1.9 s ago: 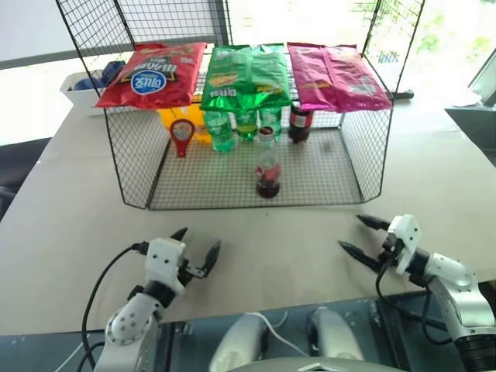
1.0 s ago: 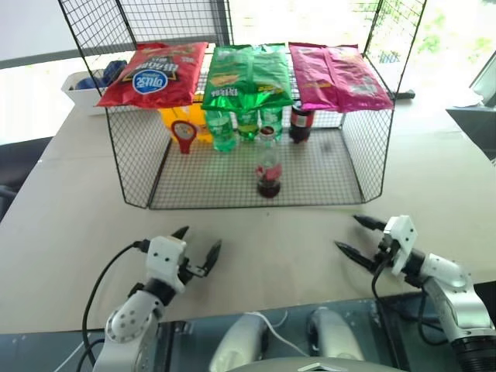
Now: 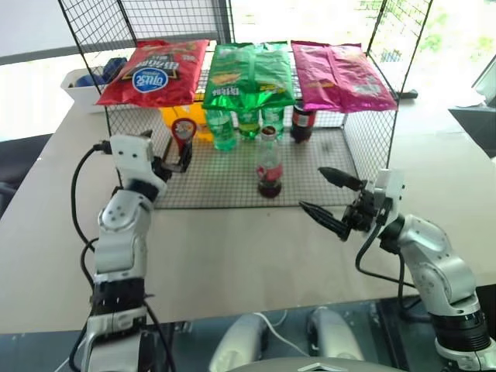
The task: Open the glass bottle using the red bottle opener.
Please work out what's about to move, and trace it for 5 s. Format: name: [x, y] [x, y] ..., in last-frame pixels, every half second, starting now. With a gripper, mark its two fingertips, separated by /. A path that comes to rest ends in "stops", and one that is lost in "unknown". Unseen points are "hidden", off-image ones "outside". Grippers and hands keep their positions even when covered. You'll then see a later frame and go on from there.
red bottle opener: [184, 136] [184, 136] [175, 138] [174, 140] [192, 136] [228, 158] [252, 173] [259, 175] [259, 176] [280, 166] [335, 138]
left gripper: [150, 130]/[190, 140] [182, 125]/[197, 129] [184, 125]/[191, 127] [186, 125]/[194, 126] [209, 119]/[215, 119] [251, 144]/[258, 144] [279, 162]/[285, 162] [286, 164]/[292, 163] [287, 165]/[293, 165] [273, 166]/[288, 168] [252, 164]/[270, 172]
right gripper: [299, 203]/[318, 169] [298, 200]/[318, 167] [295, 201]/[316, 168] [292, 196]/[314, 163] [292, 195]/[315, 164] [281, 205]/[299, 177] [264, 213]/[276, 188] [257, 215]/[266, 194] [258, 209]/[263, 199] [278, 195]/[282, 189] [325, 164]/[331, 160]

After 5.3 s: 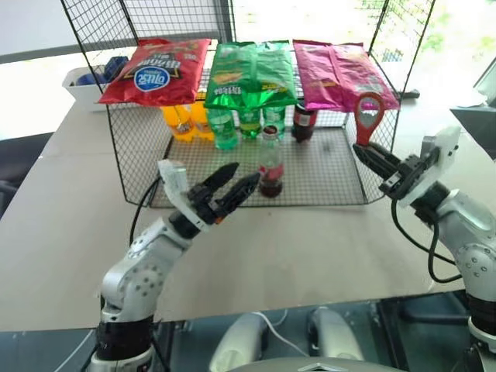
red bottle opener: [367, 122] [345, 127] [329, 136] [331, 139] [338, 136] [333, 138] [327, 142] [314, 148] [287, 168] [280, 170] [275, 169]
glass cola bottle: [267, 166] [268, 165] [269, 163] [268, 169] [268, 189] [269, 199] stops
red bottle cap: [270, 130] [269, 130] [269, 128] [267, 134] [270, 155] [271, 168] [269, 170] [269, 170] [268, 170] [267, 170] [264, 170]
left gripper: [239, 164]/[260, 174] [253, 142]/[280, 161] [263, 141]/[290, 158] [265, 148]/[293, 165] [267, 166]/[295, 188] [270, 168]/[300, 197] [272, 160]/[300, 192] [272, 163]/[295, 185] [270, 165]/[292, 182] [268, 164]/[288, 180] [266, 164]/[285, 179]
right gripper: [353, 145]/[360, 143] [335, 148]/[342, 146] [320, 156]/[327, 154] [323, 158]/[330, 155] [330, 154]/[337, 151] [327, 155]/[334, 152] [323, 158]/[330, 154] [314, 165]/[320, 159] [296, 174]/[299, 167] [291, 170]/[296, 164] [285, 173]/[289, 166]

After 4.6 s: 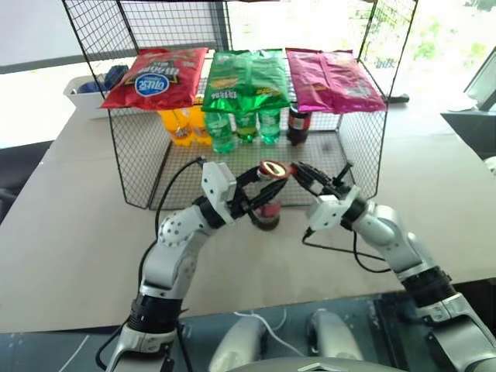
red bottle opener: [279, 169] [274, 169] [275, 167] [277, 165] [277, 162] [294, 143] [305, 127] [309, 130] [311, 133] stops
red bottle cap: [267, 170] [263, 170] [265, 169] [267, 168] [269, 167] [271, 167] [252, 167] [257, 160] [258, 168] stops
left gripper: [268, 164]/[288, 180] [265, 164]/[284, 178] [266, 163]/[287, 177] [267, 163]/[291, 176] [268, 163]/[294, 174] [277, 161]/[293, 177] [256, 174]/[279, 198] [253, 175]/[283, 202] [258, 167]/[287, 197] [262, 163]/[290, 196] [263, 163]/[291, 197]
right gripper: [291, 168]/[296, 163] [284, 174]/[288, 167] [287, 166]/[290, 160] [290, 158]/[293, 152] [292, 151]/[295, 146] [303, 146]/[306, 139] [313, 137]/[319, 131] [316, 139]/[322, 133] [317, 142]/[322, 136] stops

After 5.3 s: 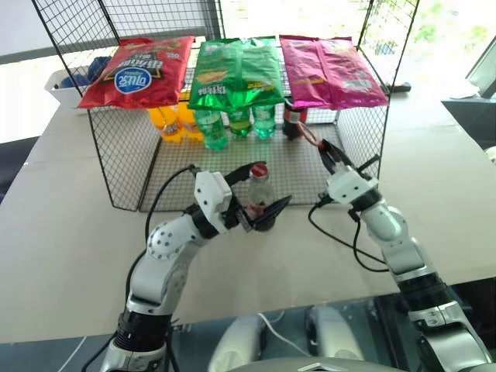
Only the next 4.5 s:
red bottle opener: [312, 136] [299, 148] [284, 163] [271, 174] [268, 166] [271, 159] [274, 143] [289, 147] [298, 177] [282, 187]
red bottle cap: [259, 170] [260, 171] [260, 172] [261, 172] [260, 168] [258, 181] [243, 238] [262, 241] stops
left gripper: [265, 162]/[292, 195] [263, 164]/[288, 192] [261, 167]/[284, 188] [259, 168]/[280, 184] [256, 166]/[278, 180] [260, 165]/[281, 179] [259, 164]/[281, 182] [256, 164]/[283, 193] [240, 185]/[269, 213] [210, 217]/[238, 241]
right gripper: [317, 146]/[322, 139] [307, 155]/[312, 149] [294, 167]/[299, 160] [283, 174]/[288, 167] [281, 162]/[286, 155] [287, 148]/[289, 141] [290, 134]/[293, 127] [298, 151]/[302, 144] [308, 195]/[317, 186] [323, 217]/[350, 197]

